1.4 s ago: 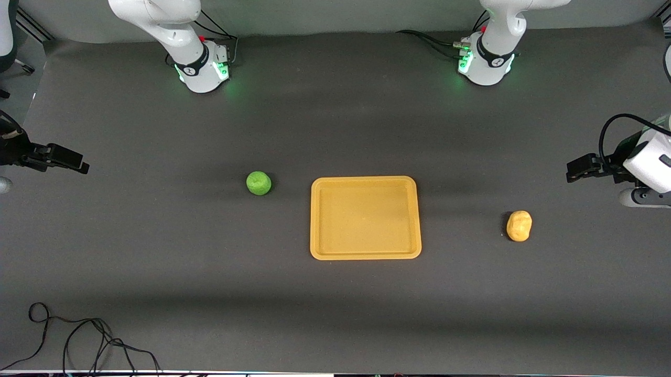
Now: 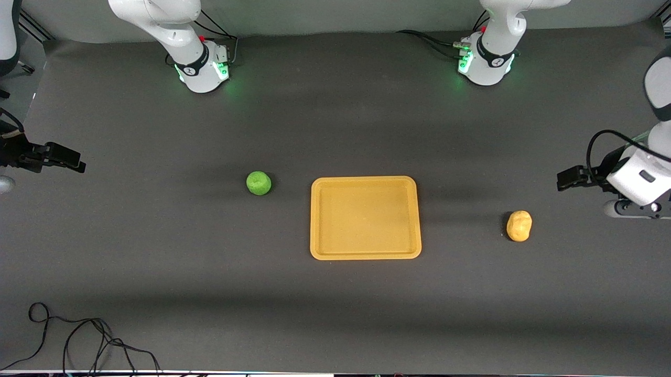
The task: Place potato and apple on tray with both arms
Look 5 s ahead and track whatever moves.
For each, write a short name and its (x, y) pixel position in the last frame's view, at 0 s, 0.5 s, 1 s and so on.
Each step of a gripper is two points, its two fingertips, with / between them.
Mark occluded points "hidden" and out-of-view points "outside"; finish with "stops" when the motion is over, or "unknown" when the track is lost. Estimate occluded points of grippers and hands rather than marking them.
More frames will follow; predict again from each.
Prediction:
yellow potato: (519, 225) (519, 225) (519, 225) (519, 225) (519, 225) (509, 230) (453, 225) (419, 219) (412, 218) (404, 217) (403, 217)
robot's left gripper: (560, 187)/(601, 188) (528, 203)/(562, 204) (515, 220)/(545, 223) (511, 225)/(540, 228) (511, 226)/(531, 229) (509, 234)/(529, 235) (440, 230)/(459, 228) (402, 219)/(420, 218) (394, 218)/(411, 217) (390, 220)/(418, 218) (465, 203)/(501, 199)
robot's right gripper: (43, 169)/(82, 169) (42, 169)/(82, 169) (43, 170)/(83, 170) (43, 170)/(83, 170) (44, 170)/(83, 170) (44, 170)/(84, 170) (44, 170)/(84, 170) (62, 172)/(103, 171) (167, 170)/(206, 170) (199, 168)/(236, 166) (213, 162)/(246, 159)

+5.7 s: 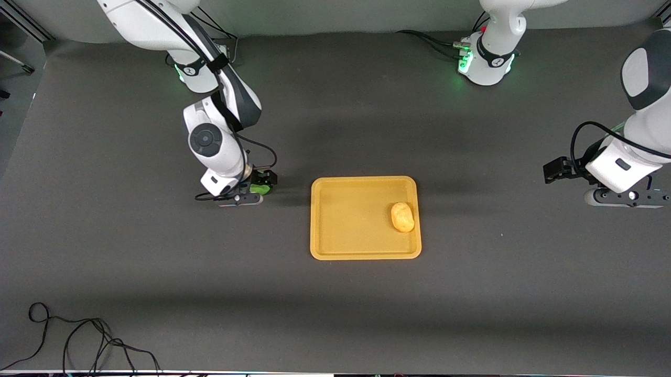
green apple: (259, 183) (259, 183) (259, 183) (273, 194) (296, 211) (319, 227) (356, 222) stops
robot's left gripper: (548, 180)/(588, 181) (557, 179)/(598, 183) (558, 180)/(599, 183) (557, 180)/(598, 183) (558, 180)/(598, 183) (560, 180)/(600, 183) (565, 183)/(606, 186) (567, 185)/(609, 188) (576, 180)/(620, 186) (571, 182)/(615, 188) (571, 180)/(614, 186)
robot's right gripper: (241, 187)/(269, 185) (245, 187)/(271, 185) (244, 186)/(269, 185) (241, 187)/(262, 186) (232, 208)/(258, 208) (300, 227)/(324, 231) (342, 222)/(364, 225) (348, 221)/(369, 223) (339, 218)/(368, 222) (274, 211)/(309, 217) (149, 199)/(189, 198)

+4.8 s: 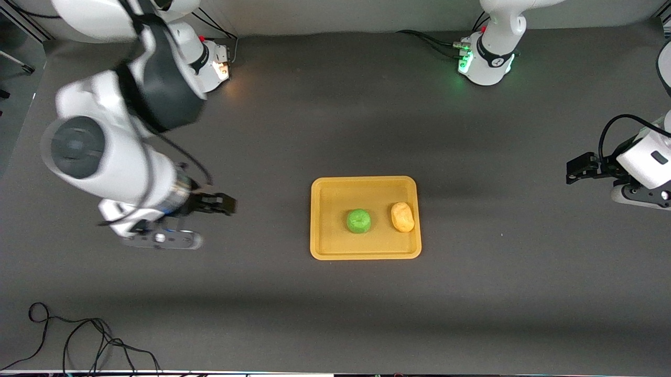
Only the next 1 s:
robot's right gripper: (187, 210)/(227, 211) (88, 177)/(127, 175) (59, 172)/(97, 173)

